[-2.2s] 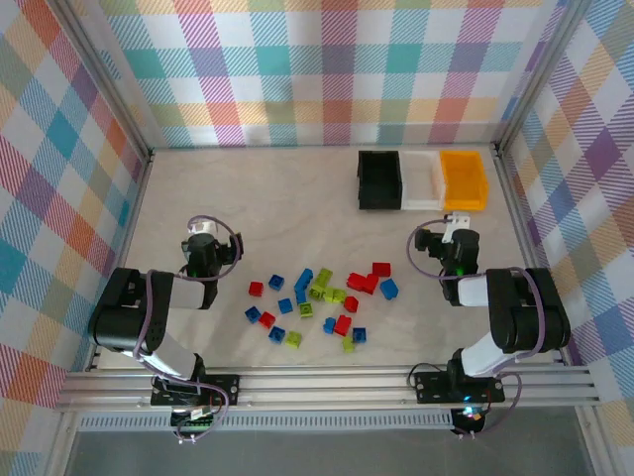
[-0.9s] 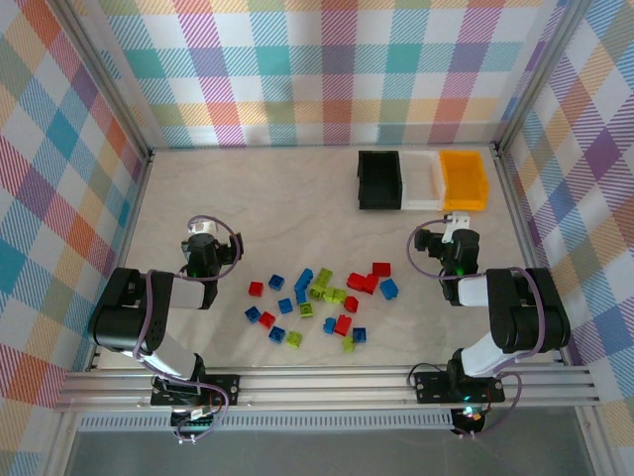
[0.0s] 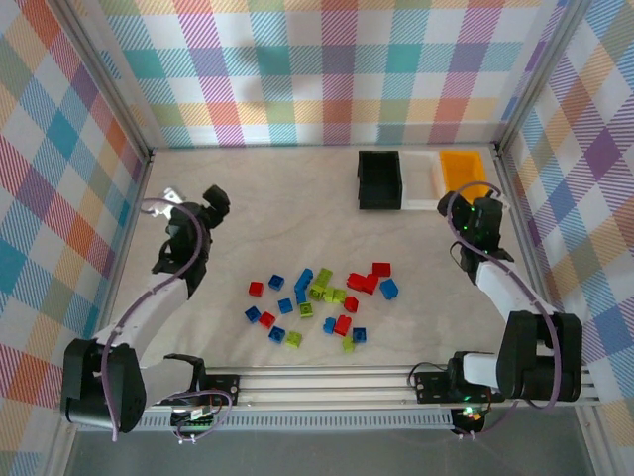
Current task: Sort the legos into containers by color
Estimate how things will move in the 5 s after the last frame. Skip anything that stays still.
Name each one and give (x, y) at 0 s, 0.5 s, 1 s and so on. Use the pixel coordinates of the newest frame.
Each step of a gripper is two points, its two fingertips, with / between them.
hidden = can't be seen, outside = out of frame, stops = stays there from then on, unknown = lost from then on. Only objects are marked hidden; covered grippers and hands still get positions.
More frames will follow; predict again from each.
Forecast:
black bin: (379, 180) (379, 180) (379, 180) (358, 186) (342, 193) (326, 200) (316, 205) (314, 205) (312, 206) (300, 205) (289, 206)
white bin: (421, 180) (421, 180) (421, 180) (399, 185) (383, 191) (366, 197) (356, 200) (355, 200) (353, 200) (343, 204) (333, 206)
orange bin: (464, 180) (464, 180) (464, 180) (442, 183) (425, 188) (409, 193) (399, 195) (397, 195) (395, 195) (386, 203) (376, 206)
robot's left gripper: (186, 213)/(211, 190) (201, 217)/(223, 193) (223, 237)/(246, 215) (218, 240)/(243, 217) (210, 241)/(236, 217) (250, 218)/(274, 202) (283, 202)/(299, 197) (285, 206)/(294, 205) (285, 208)/(294, 207) (276, 209)/(285, 208) (261, 222)/(271, 220)
robot's right gripper: (452, 198)/(477, 220) (385, 172)/(413, 183) (348, 180)/(376, 188) (313, 190)/(339, 196) (278, 206)/(306, 209) (361, 180)/(386, 191) (383, 193)/(408, 205) (402, 193)/(427, 208) (404, 183)/(427, 196) (387, 201)/(407, 212) (375, 206)/(396, 217)

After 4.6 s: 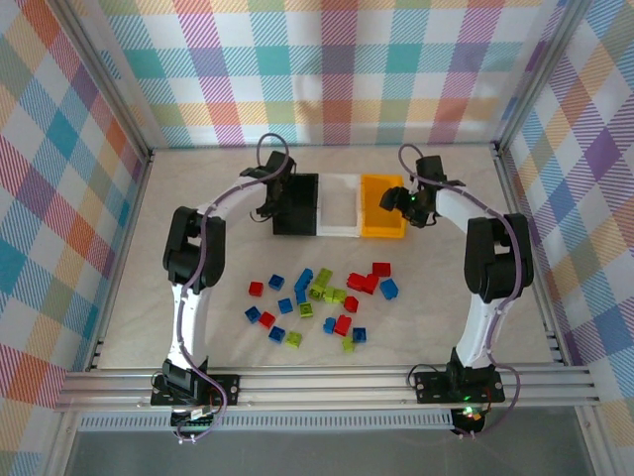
blue lego brick: (389, 289) (389, 289) (389, 289) (389, 289) (389, 288) (389, 287) (382, 254) (369, 207) (364, 209) stops
robot's left gripper: (270, 211)/(280, 210) (260, 225)/(270, 223) (257, 218)/(277, 213) (253, 212)/(285, 199) (251, 243)/(282, 228) (252, 245)/(282, 229) (245, 241)/(275, 225) (231, 256)/(263, 239) (225, 264)/(257, 247) (235, 288)/(262, 277) (243, 288)/(266, 280)
robot's right gripper: (383, 207)/(403, 218) (375, 205)/(396, 216) (375, 196)/(398, 208) (382, 234)/(408, 243) (382, 292)/(406, 294) (380, 288)/(394, 289) (377, 252)/(387, 253) (366, 198)/(376, 200) (355, 192)/(378, 198) (356, 205)/(379, 211) (358, 207)/(381, 212)

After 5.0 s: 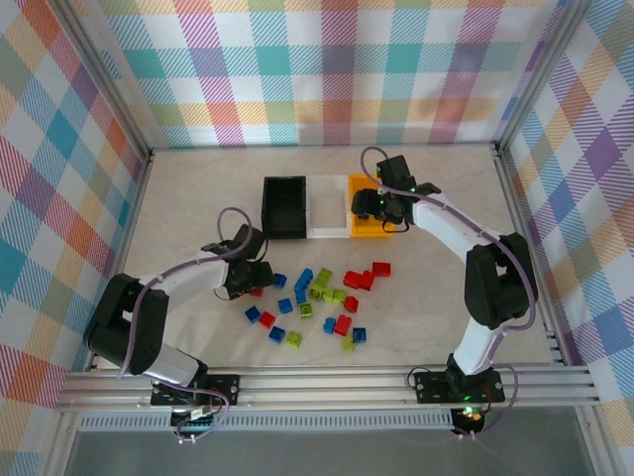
red lego brick: (256, 289) hidden hidden hidden hidden (278, 208) stops
red lego brick: (381, 269) (381, 269) (381, 269) (381, 269) (381, 269) (381, 269) (381, 269) (379, 269) hidden hidden (280, 216)
robot's left gripper: (243, 288)/(266, 280) (247, 290)/(258, 287) (265, 215)/(276, 211) (269, 198)/(286, 193) (267, 199)/(301, 187) (259, 253)/(292, 242) (253, 255)/(286, 244) (253, 256)/(285, 244) (244, 258)/(278, 246) (227, 272)/(262, 260) (224, 278)/(259, 267)
robot's right gripper: (358, 207)/(381, 212) (360, 206)/(382, 212) (363, 212)/(386, 218) (365, 225)/(389, 231) (364, 248)/(388, 253) (368, 261)/(393, 268) (369, 261)/(392, 267) (373, 267)/(388, 270) (351, 237)/(367, 238) (284, 202)/(298, 202) (270, 188)/(292, 188)

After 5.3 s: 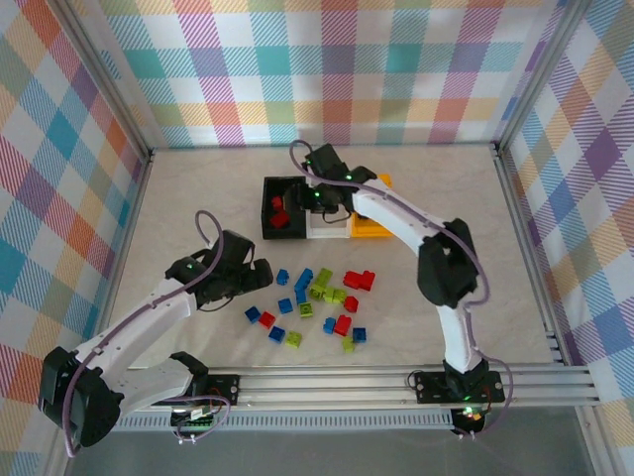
blue lego brick: (253, 314) (253, 314) (253, 316) hidden hidden hidden (372, 198) (379, 196) stops
robot's left gripper: (229, 285)/(263, 275) (241, 315)/(266, 304) (244, 313)/(264, 306) (249, 311)/(258, 308) (288, 235)/(297, 231) (357, 178)/(367, 176) (350, 189)/(381, 182) (301, 227)/(335, 222) (260, 263)/(296, 258) (256, 265)/(291, 260) (253, 267)/(288, 260)
robot's right gripper: (289, 205)/(311, 205) (312, 224)/(334, 224) (325, 220)/(346, 222) (330, 223)/(352, 226) (368, 237)/(390, 243) (376, 247)/(398, 254) (373, 250)/(396, 257) (349, 283)/(372, 284) (344, 318)/(365, 314) (334, 328)/(354, 319) (330, 333)/(350, 321)

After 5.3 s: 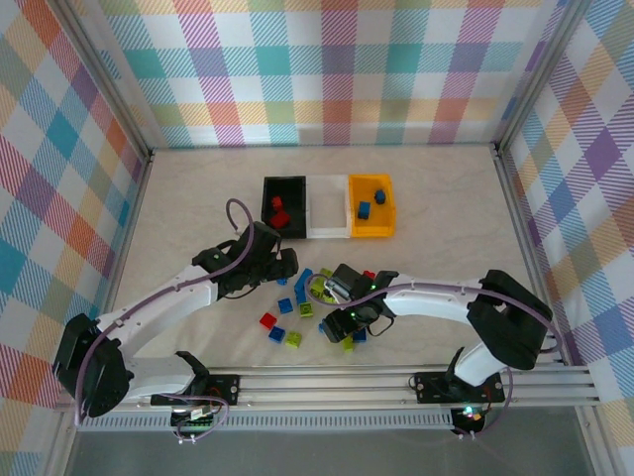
blue lego brick: (282, 277) (282, 277) (282, 277) (282, 277) (282, 277) (282, 277) (282, 277) hidden hidden hidden (375, 211)
robot's left gripper: (253, 268)/(288, 261) (252, 270)/(287, 263) (226, 270)/(262, 258) (224, 280)/(259, 269) (228, 289)/(264, 278) (245, 291)/(274, 284) (267, 277)/(288, 274) (275, 274)/(282, 273) (326, 218)/(333, 217) (365, 196)/(373, 195) (346, 204)/(380, 201)
robot's right gripper: (331, 334)/(351, 322) (334, 328)/(348, 320) (306, 253)/(320, 248) (274, 195)/(289, 193) (269, 195)/(290, 193) (296, 212)/(317, 209) (322, 232)/(343, 231) (330, 232)/(351, 231) (359, 248)/(381, 251) (372, 259)/(395, 262) (366, 262)/(387, 264)

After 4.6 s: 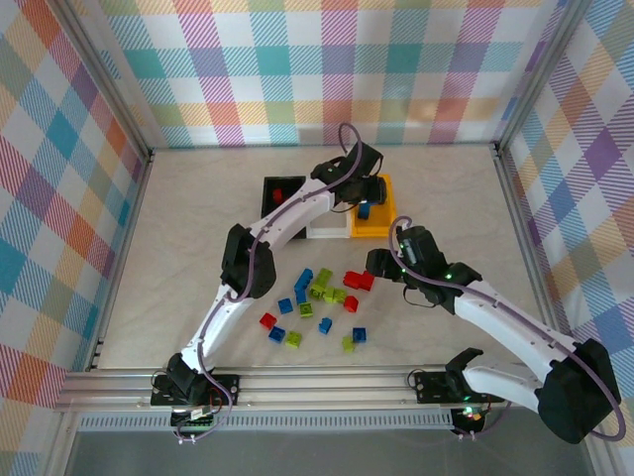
green lego brick: (316, 292) (316, 292) (316, 292) hidden hidden hidden hidden (345, 298) (345, 298) hidden hidden
long green lego brick: (323, 279) (323, 279) hidden hidden hidden hidden hidden (325, 259) hidden (325, 259) (325, 259)
green lego brick: (328, 295) (328, 295) (328, 295) (328, 295) (330, 297) (333, 302) (346, 312) stops
green lego brick: (339, 296) (339, 296) (339, 296) (340, 294) (342, 294) (348, 299) (360, 302) stops
red lego brick: (351, 303) (351, 303) (351, 303) (351, 303) (352, 304) (358, 307) (371, 312) stops
robot's left gripper: (364, 195)/(380, 193) (336, 208)/(370, 204) (255, 253)/(291, 246) (236, 259)/(272, 249) (231, 264)/(267, 253) (230, 266)/(266, 254) (231, 267)/(266, 255) (230, 268)/(265, 256) (230, 268)/(265, 256) (231, 269)/(265, 257) (233, 279)/(267, 267)
robot's right gripper: (372, 259)/(396, 262) (358, 266)/(379, 267) (311, 292)/(330, 284) (311, 281)/(331, 274) (303, 295)/(320, 286) (309, 294)/(323, 286) (329, 300)/(350, 291) (330, 293)/(349, 285) (337, 300)/(350, 294) (323, 258)/(333, 255) (312, 203)/(325, 202)

